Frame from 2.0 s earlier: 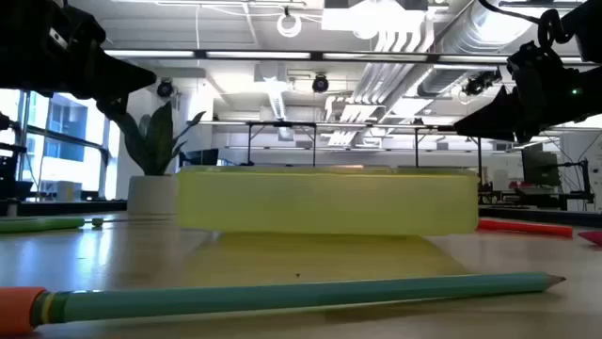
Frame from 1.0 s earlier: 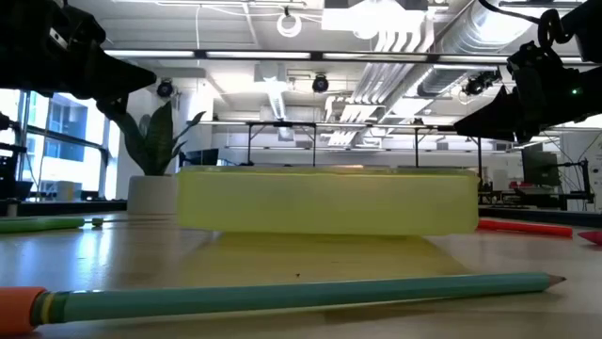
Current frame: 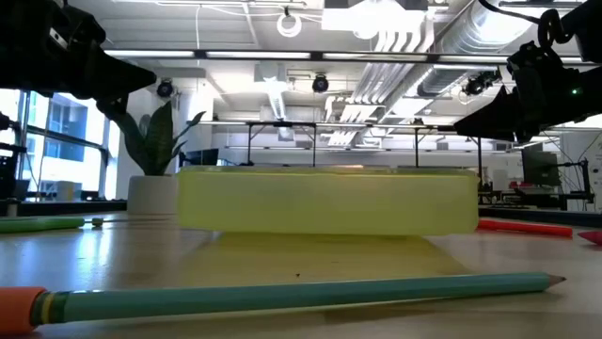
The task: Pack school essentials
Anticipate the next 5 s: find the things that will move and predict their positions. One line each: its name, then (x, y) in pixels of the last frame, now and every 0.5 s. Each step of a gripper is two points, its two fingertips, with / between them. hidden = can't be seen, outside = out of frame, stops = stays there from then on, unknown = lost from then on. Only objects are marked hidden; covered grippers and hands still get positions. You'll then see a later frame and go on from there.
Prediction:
robot's left gripper: (153, 66)/(153, 65) (153, 66)/(153, 65) (153, 60)/(153, 60) (154, 59)/(153, 58) (153, 59)/(153, 59) (153, 59)/(153, 59) (154, 59)/(153, 59) (153, 31)/(153, 30) stops
robot's right gripper: (453, 128)/(456, 133) (453, 128)/(456, 133) (453, 128)/(456, 133) (452, 121)/(455, 128) (451, 114)/(452, 122) (449, 97)/(450, 107) (449, 73)/(452, 84) (473, 133)/(480, 141) (473, 179)/(485, 183) (474, 214)/(487, 215) (482, 236)/(492, 234)

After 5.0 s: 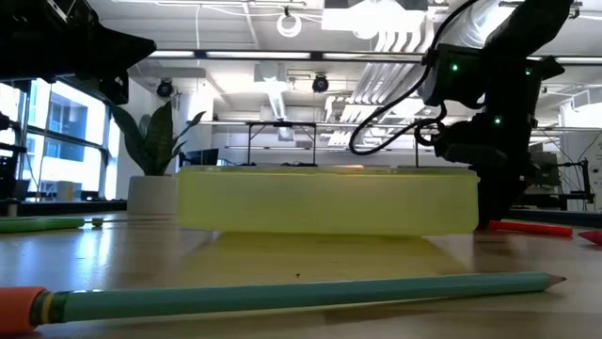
red marker pen: (520, 227) (455, 173) (391, 120) (340, 116) (334, 175) hidden hidden hidden hidden hidden hidden
robot's left gripper: (154, 33)/(154, 33) (154, 38)/(154, 37) (157, 54)/(157, 54) (159, 68)/(159, 68) (159, 71)/(159, 71) (159, 72)/(159, 70) (161, 76)/(157, 64) (159, 25)/(152, 8) (169, 39)/(167, 22) (139, 48)/(136, 26) (87, 33)/(77, 1)
robot's right gripper: (482, 236)/(492, 234) (482, 227)/(483, 227) (402, 153)/(403, 153) (316, 96)/(316, 97) (320, 193)/(320, 194) (319, 182)/(320, 183) (342, 103)/(344, 108) (374, 53)/(380, 60) (390, 68)/(395, 74) (401, 79)/(407, 84) (400, 78)/(406, 84)

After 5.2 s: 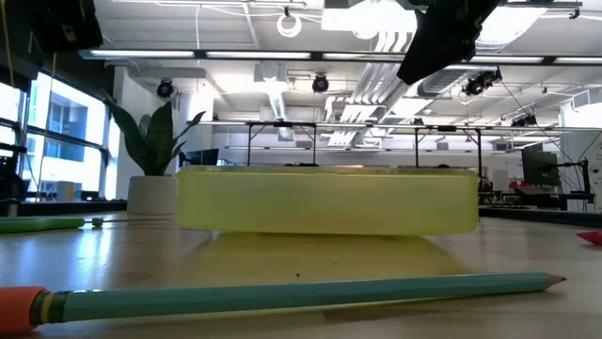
green-handled scissors: (71, 223) (71, 223) (71, 223) (71, 223) (71, 223) (71, 223) (71, 223) (73, 223) (73, 219) (80, 196) (103, 199)
robot's left gripper: outside (0, 64)/outside outside (19, 155)/(11, 153) outside (3, 182)/outside (0, 194)/outside outside outside (25, 190)/(24, 190) (113, 109)/(112, 109)

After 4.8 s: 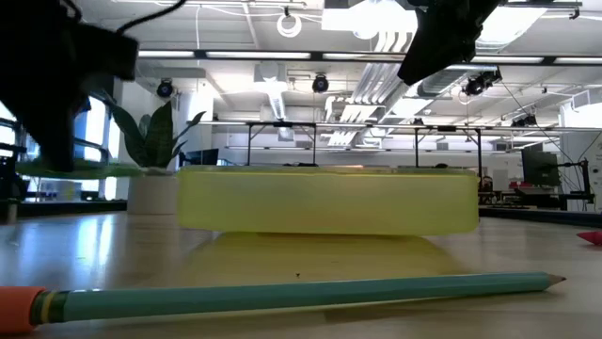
green-handled scissors: (96, 170) (111, 228) (111, 228) (111, 228) (111, 228) (111, 228) (111, 228) (102, 227) (104, 218) (103, 211) (113, 184)
robot's left gripper: (70, 150)/(70, 150) (124, 93)/(124, 93) (95, 123)/(90, 120) (73, 169)/(59, 168) (78, 186)/(62, 184) (78, 205)/(62, 206) (76, 221)/(63, 222) (73, 222)/(71, 222) (76, 205)/(75, 205) (55, 201)/(54, 202) (69, 170)/(68, 171)

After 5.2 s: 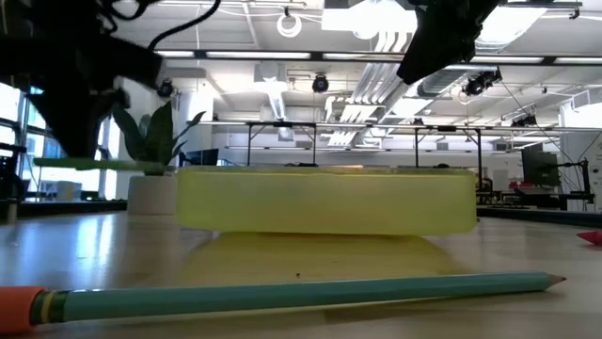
green-handled scissors: (120, 167) (231, 62) (256, 128) (271, 162) (267, 175) hidden hidden hidden hidden hidden hidden
robot's left gripper: (87, 150)/(86, 150) (206, 75)/(205, 74) (241, 130)/(239, 130) (251, 163)/(249, 164) (248, 165)/(242, 166) (234, 128)/(226, 127) (171, 93)/(162, 88) (140, 102)/(128, 96) (145, 98)/(134, 93) (141, 98)/(131, 91) (136, 91)/(125, 83)
robot's right gripper: (400, 77)/(406, 83) (400, 77)/(406, 83) (399, 76)/(405, 82) (399, 76)/(405, 83) (399, 76)/(405, 83) (433, 90)/(438, 98) (525, 112)/(529, 117) (579, 148)/(585, 150) (589, 176)/(600, 174) outside (566, 131)/(577, 133)

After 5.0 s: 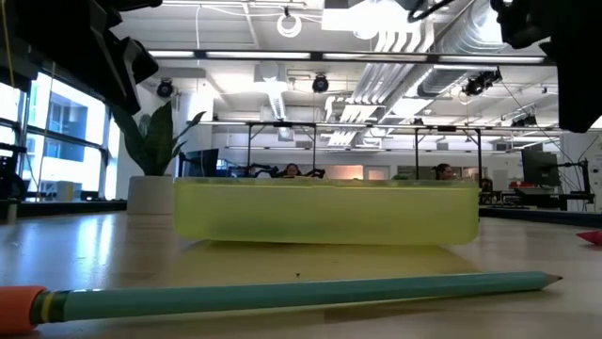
orange pencil with red eraser cap: (594, 237) (594, 237) (594, 237) (594, 237) (588, 225) (543, 156) (438, 88) (358, 118) (362, 165) hidden hidden
robot's left gripper: (136, 91)/(125, 83) (162, 84)/(154, 75) (166, 80)/(157, 70) (166, 80)/(158, 70) (166, 80)/(158, 70) (166, 80)/(158, 70) (166, 81)/(158, 71) (166, 81)/(157, 71) (165, 81)/(157, 72) (165, 81)/(157, 72) (135, 85)/(124, 75)
robot's right gripper: (566, 131)/(577, 133) (562, 173)/(574, 178) (587, 212)/(599, 216) (599, 257)/outside (600, 254)/outside (474, 139)/(474, 140) (321, 4)/(322, 6) (287, 74)/(288, 76) (281, 109)/(282, 111) (288, 119)/(295, 128) (301, 82)/(308, 97)

